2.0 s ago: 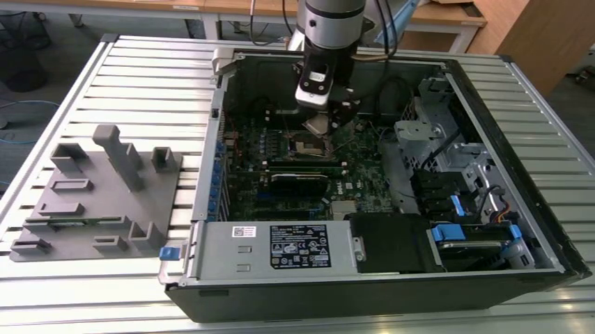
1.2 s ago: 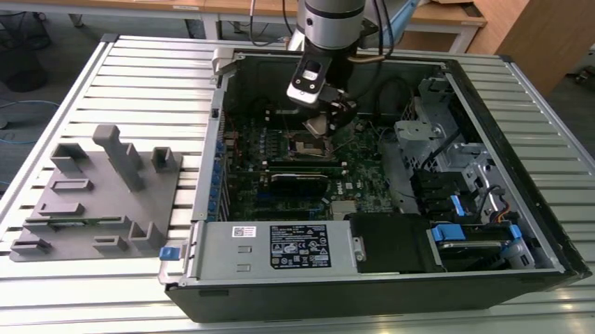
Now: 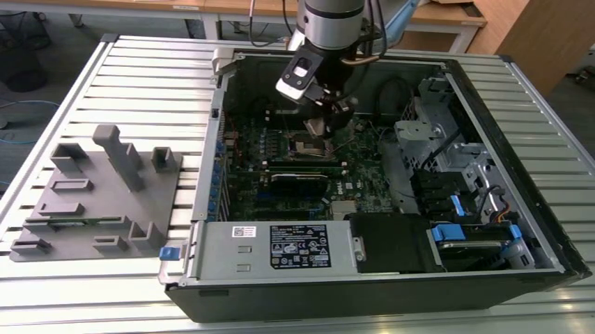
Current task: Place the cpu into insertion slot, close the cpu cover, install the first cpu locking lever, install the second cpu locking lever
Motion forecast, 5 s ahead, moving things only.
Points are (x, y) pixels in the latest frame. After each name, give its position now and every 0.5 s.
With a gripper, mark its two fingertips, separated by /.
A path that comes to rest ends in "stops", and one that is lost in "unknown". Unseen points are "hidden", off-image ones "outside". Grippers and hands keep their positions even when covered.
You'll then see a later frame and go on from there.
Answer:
gripper: (330, 145)/(320, 129) (329, 146)/(321, 129) (328, 146)/(322, 130) (327, 147)/(323, 130) (326, 147)/(323, 130) (326, 147)/(323, 130) (326, 147)/(323, 130) (325, 148)/(321, 131) (324, 151)/(320, 134) (320, 153)/(317, 136) (319, 154)/(316, 137)

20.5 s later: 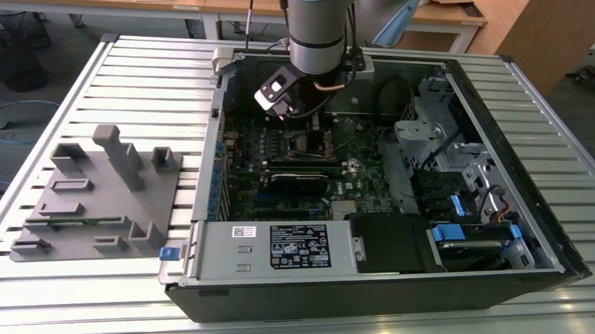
gripper: (314, 159)/(312, 139) (314, 156)/(313, 142) (314, 153)/(313, 146) (313, 150)/(313, 149) stops

